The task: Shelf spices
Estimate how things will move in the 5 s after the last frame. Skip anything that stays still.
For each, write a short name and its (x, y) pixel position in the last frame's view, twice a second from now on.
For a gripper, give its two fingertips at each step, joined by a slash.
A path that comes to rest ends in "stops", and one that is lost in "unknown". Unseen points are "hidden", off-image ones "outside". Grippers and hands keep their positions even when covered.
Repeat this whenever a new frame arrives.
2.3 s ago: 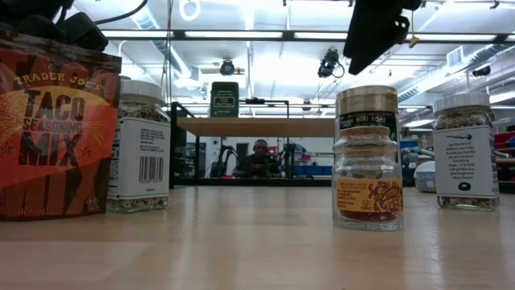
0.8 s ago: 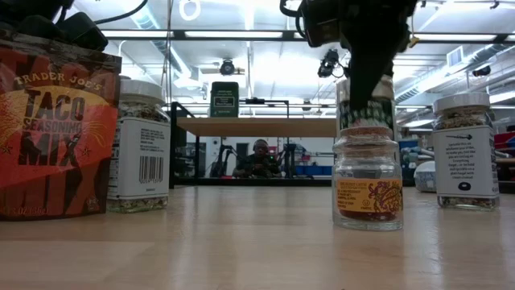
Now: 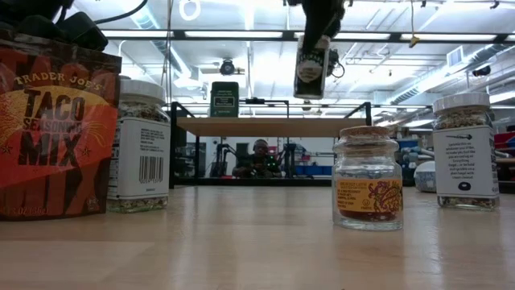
nori furikake jar with gold lid: (311, 67) (317, 80) (322, 93) (322, 97) stops
robot's left gripper: (131, 106)/(120, 96) (140, 87)/(130, 77) (145, 81)/(137, 73) (146, 79)/(138, 72) (146, 79)/(138, 72) (146, 79)/(138, 72) (146, 79)/(137, 72) (146, 79)/(137, 72) (147, 79)/(138, 72) (143, 84)/(132, 76) (142, 85)/(132, 77)
robot's right gripper: (306, 56)/(311, 62) (313, 77)/(321, 83) (318, 86)/(322, 91) (316, 89)/(321, 94) (315, 88)/(321, 93) (314, 87)/(321, 93) (317, 82)/(323, 88) (331, 48)/(339, 60) (372, 56)/(383, 73) (349, 83)/(361, 108) (322, 83)/(330, 101)

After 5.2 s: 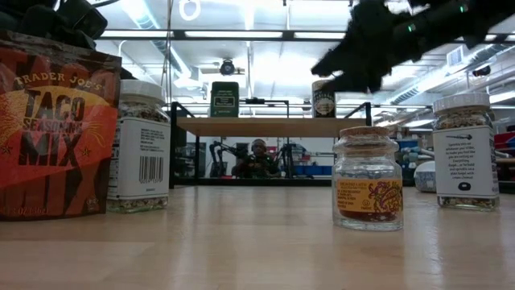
bagel seasoning jar with white lid: (465, 152) (465, 152) (465, 152) (465, 152) (467, 152) (428, 124) (352, 84) (313, 78) (306, 91) (302, 93) (298, 95)
robot's left gripper: (143, 84)/(132, 76) (143, 84)/(133, 75) (143, 82)/(133, 73) (143, 83)/(133, 73) (143, 82)/(133, 73) (143, 82)/(133, 73) (143, 82)/(133, 73) (143, 82)/(133, 73) (148, 69)/(139, 61) (152, 64)/(145, 57) (152, 66)/(147, 59)
robot's right gripper: (309, 71)/(317, 89) (335, 60)/(330, 70) (462, 77)/(401, 88) (503, 113)/(419, 118) (505, 139)/(442, 140) (460, 119)/(418, 121) (348, 64)/(338, 70) (316, 76)/(319, 80) (309, 85)/(314, 90) (303, 86)/(307, 90) (298, 86)/(302, 88)

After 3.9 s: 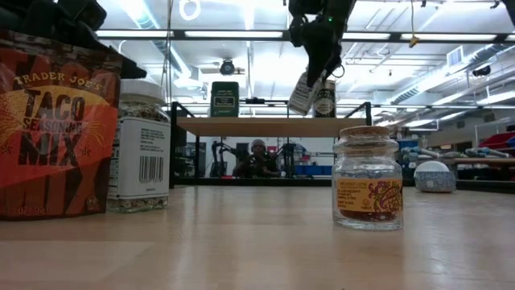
bagel seasoning jar with white lid: (307, 91) (303, 93) (299, 95) (292, 97) (286, 97) (286, 97) (286, 97) (286, 97) (286, 97) (286, 101) (287, 103)
robot's left gripper: (147, 73)/(137, 65) (151, 63)/(144, 55) stops
robot's right gripper: (310, 85)/(315, 90) (303, 87)/(307, 91) (298, 87)/(302, 88) (291, 83)/(295, 86) (289, 82)/(293, 85) (296, 75)/(301, 78) (304, 68)/(305, 68) (289, 92)/(289, 92) (286, 109)/(286, 109) stops

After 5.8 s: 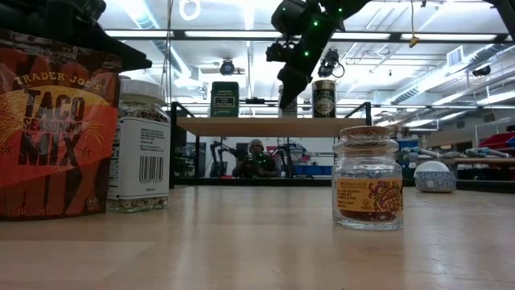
bagel seasoning jar with white lid: (138, 147) (138, 147) (138, 147) (138, 147) (138, 147) (138, 147) (138, 147) (137, 147) (133, 149) (133, 149) (148, 152)
robot's left gripper: (153, 64)/(147, 58) (153, 64)/(147, 58) (153, 64)/(147, 58) (153, 63)/(147, 57) (153, 63)/(147, 56) (151, 58)/(142, 46) stops
robot's right gripper: (281, 109)/(281, 109) (278, 106)/(278, 106) (274, 98)/(274, 98) (269, 88)/(269, 88) (266, 69)/(266, 69) (264, 46)/(264, 47) (239, 65)/(239, 65) (147, 101)/(147, 101) (178, 139)/(178, 139) (155, 149)/(155, 149) (188, 149)/(188, 149)

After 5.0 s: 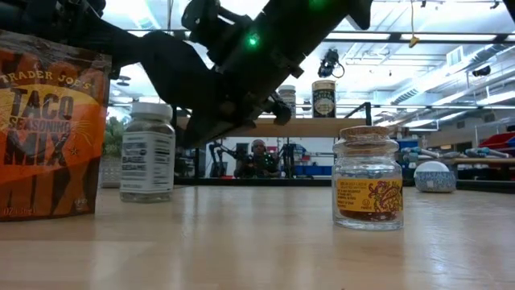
bagel seasoning jar with white lid: (148, 152) (150, 153) (150, 153) (150, 153) (150, 153) (151, 153) (153, 153) (156, 154) (170, 151) (186, 146) (248, 81)
robot's right gripper: (188, 149)/(188, 149) (170, 162)/(172, 162) (215, 151)/(224, 154) (170, 81)/(195, 105) (153, 37)/(176, 61) (132, 81)/(155, 101) (146, 104)/(168, 116) (154, 133)/(179, 142) (148, 130)/(168, 138) (179, 122)/(193, 129) (245, 59)/(248, 68)

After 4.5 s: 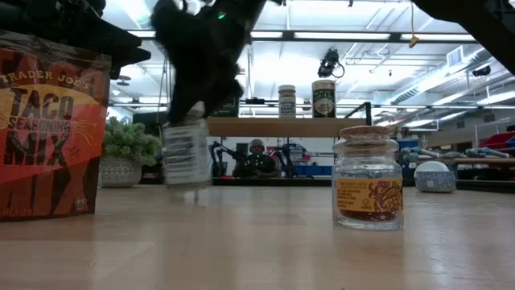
bagel seasoning jar with white lid: (186, 146) (248, 81) (277, 78) (286, 86) (287, 91) (288, 94) stops
robot's right gripper: (179, 122)/(193, 129) (245, 59)/(248, 68) (274, 59)/(277, 64) (283, 71)/(285, 78) (284, 84)/(284, 91) (284, 80)/(285, 88) (284, 79)/(285, 88) (283, 60)/(285, 69) (303, 61)/(304, 65) (316, 33)/(316, 34) (327, 72)/(327, 72)

